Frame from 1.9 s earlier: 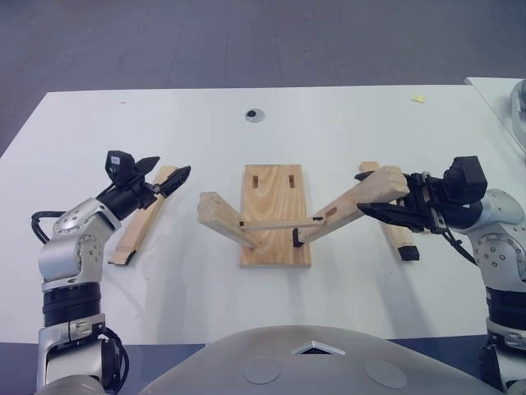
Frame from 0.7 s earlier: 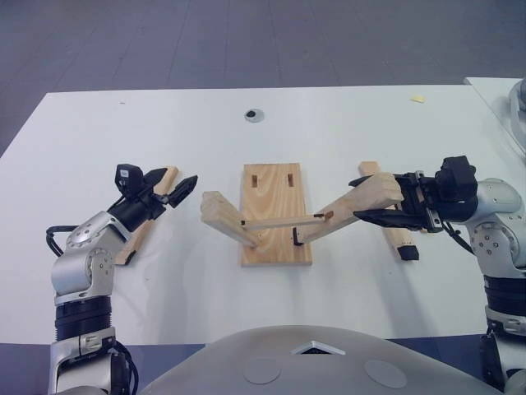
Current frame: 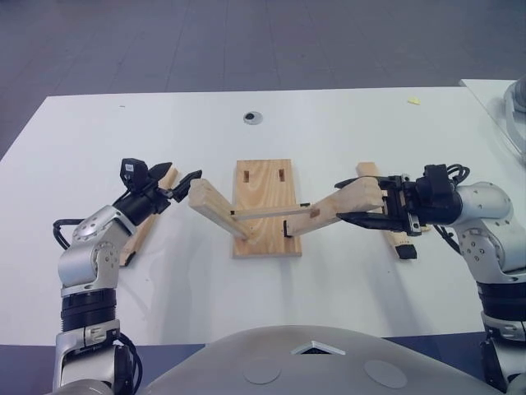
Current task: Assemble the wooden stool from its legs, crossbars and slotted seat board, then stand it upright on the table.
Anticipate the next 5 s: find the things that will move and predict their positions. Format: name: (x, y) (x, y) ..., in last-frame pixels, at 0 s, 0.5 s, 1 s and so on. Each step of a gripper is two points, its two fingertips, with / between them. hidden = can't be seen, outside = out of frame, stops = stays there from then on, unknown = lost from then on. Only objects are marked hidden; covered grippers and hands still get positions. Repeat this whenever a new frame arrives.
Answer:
partly assembled wooden stool: (277, 209) (271, 209) (264, 215) (262, 214) (256, 208) (250, 200) (258, 203) (284, 213) stops
left gripper: (173, 162)/(202, 170) (175, 170)/(205, 176) (176, 174)/(205, 180) (176, 175)/(206, 180) (178, 176)/(208, 181) (180, 176)/(209, 181) (188, 171)/(216, 181) (212, 170)/(240, 191) (165, 167)/(204, 172) (150, 169)/(193, 166) (157, 172)/(198, 166)
right gripper: (334, 186)/(336, 215) (326, 174)/(330, 201) (316, 184)/(321, 212) (311, 183)/(316, 211) (303, 178)/(305, 204) (299, 175)/(298, 200) (317, 187)/(311, 211) (341, 148)/(318, 168) (363, 87)/(328, 134) (371, 37)/(323, 107) (346, 34)/(316, 106)

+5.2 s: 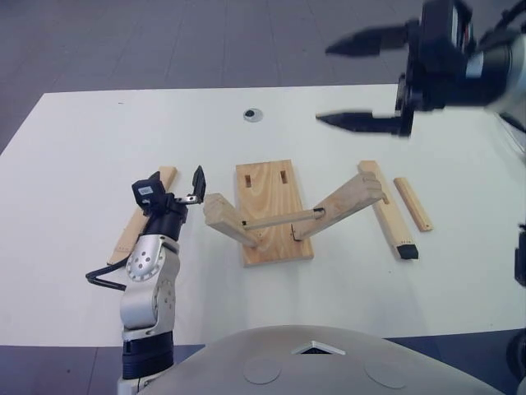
partly assembled wooden stool: (281, 213) (282, 214) (284, 214) (289, 216) (290, 216) (288, 216) (288, 191) (288, 188) (289, 188) (290, 187) (289, 182)
left gripper: (159, 171)/(201, 165) (182, 158)/(220, 161) (205, 145)/(239, 157) (214, 152)/(247, 164) (196, 159)/(232, 163) (196, 158)/(231, 163) (196, 164)/(230, 170) (195, 172)/(228, 177) (196, 172)/(230, 177) (198, 173)/(232, 178) (203, 183)/(236, 188)
right gripper: (325, 51)/(316, 117) (306, 115)/(309, 161) (286, 179)/(302, 206) (290, 121)/(292, 151) (367, 225)/(452, 286) (354, 250)/(390, 293) (326, 188)/(325, 209) (319, 110)/(292, 165) (333, 60)/(295, 121) (347, 9)/(299, 77) (310, 117)/(291, 156)

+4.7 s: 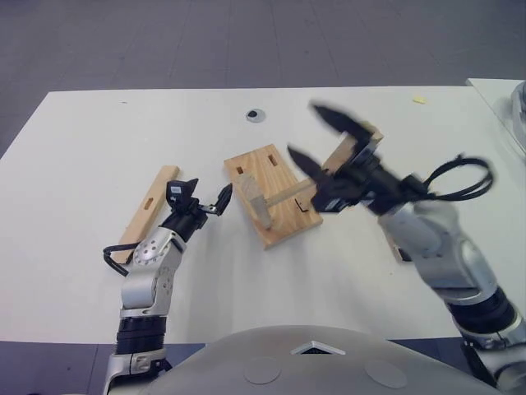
partly assembled wooden stool: (291, 187) (288, 179) (291, 178) (292, 177) (293, 173) (288, 169) (285, 167) (234, 220) (235, 220) (244, 218) (262, 209)
left gripper: (198, 179)/(232, 184) (206, 185)/(239, 191) (204, 180)/(236, 186) (204, 174)/(236, 178) (205, 173)/(237, 178) (209, 175)/(242, 181) (210, 171)/(243, 177) (207, 171)/(240, 176) (166, 149)/(197, 176) (192, 173)/(212, 207) (198, 169)/(222, 200)
right gripper: (310, 103)/(288, 146) (311, 126)/(293, 163) (330, 53)/(300, 100) (324, 109)/(302, 144) (350, 50)/(313, 94) (339, 156)/(325, 184) (359, 82)/(333, 118) (318, 155)/(302, 193) (322, 159)/(301, 196) (329, 166)/(310, 202) (339, 174)/(320, 206)

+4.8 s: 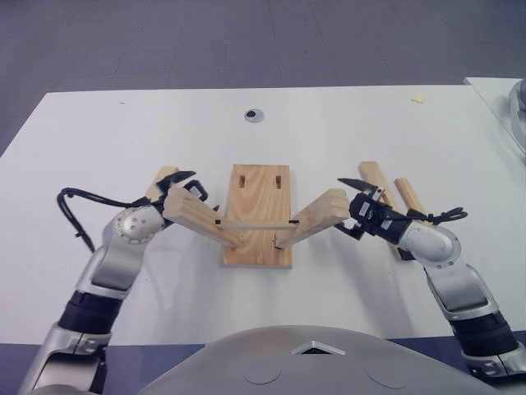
partly assembled wooden stool: (256, 216) (271, 198) (285, 181) (293, 176) (296, 180) (296, 184) (290, 186) (291, 186) (299, 185) (304, 190) (262, 266)
left gripper: (196, 173)/(219, 205) (201, 163)/(225, 193) (205, 152)/(231, 182) (211, 153)/(241, 177) (220, 162)/(253, 177) (217, 155)/(254, 161) (121, 171)/(166, 161) (144, 158)/(192, 158) (95, 188)/(142, 175) (171, 168)/(215, 170) (225, 142)/(266, 157)
right gripper: (337, 179)/(320, 213) (342, 166)/(321, 195) (347, 153)/(322, 177) (358, 142)/(330, 162) (373, 132)/(342, 148) (379, 145)/(344, 158) (466, 169)/(424, 167) (435, 160)/(396, 163) (466, 171)/(423, 167) (417, 171)/(378, 176) (352, 161)/(319, 176)

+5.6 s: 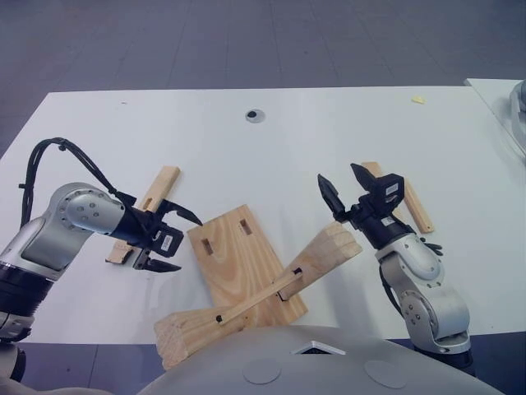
partly assembled wooden stool: (251, 284) (305, 281) (311, 285) (311, 285) (321, 282) (322, 282) (333, 243) (346, 194) (344, 195) (338, 195) (344, 196)
left gripper: (203, 225)/(182, 268) (258, 207)/(247, 249) (250, 196)/(246, 236) (258, 197)/(255, 238) (263, 197)/(263, 238) (262, 197)/(264, 238) (265, 196)/(267, 236) (269, 194)/(272, 234) (273, 193)/(275, 233) (270, 201)/(273, 242) (236, 138)/(262, 173)
right gripper: (351, 163)/(318, 174) (352, 159)/(319, 170) (343, 180)/(320, 205) (325, 200)/(310, 228) (324, 184)/(313, 213) (327, 194)/(319, 224) (339, 172)/(329, 201) (353, 143)/(340, 169) (403, 151)/(413, 180) (374, 231)/(387, 265) (398, 102)/(374, 128)

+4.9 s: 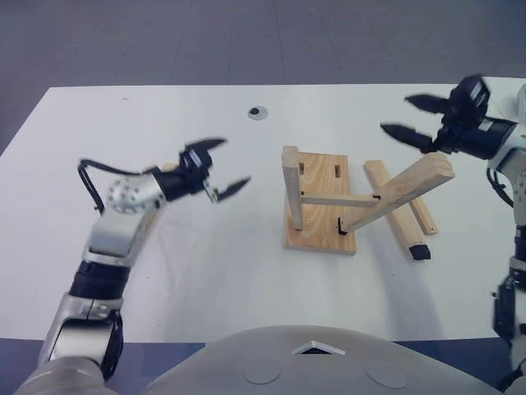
partly assembled wooden stool: (344, 196) (344, 195) (342, 192) (335, 181) (324, 175) (296, 183) (279, 179) stops
left gripper: (228, 140)/(251, 177) (270, 129)/(303, 158) (292, 112)/(334, 137) (230, 50)/(272, 61) (182, 11)/(222, 8) (187, 54)/(223, 38) (188, 55)/(225, 40) (195, 60)/(233, 49) (194, 62)/(233, 51) (197, 65)/(236, 54) (200, 67)/(238, 56)
right gripper: (404, 98)/(381, 125) (371, 119)/(347, 140) (348, 126)/(325, 142) (384, 109)/(353, 128) (397, 115)/(366, 136) (339, 186)/(326, 208) (353, 146)/(340, 177) (347, 124)/(330, 153) (330, 130)/(323, 160) (327, 133)/(322, 163) (327, 133)/(322, 163)

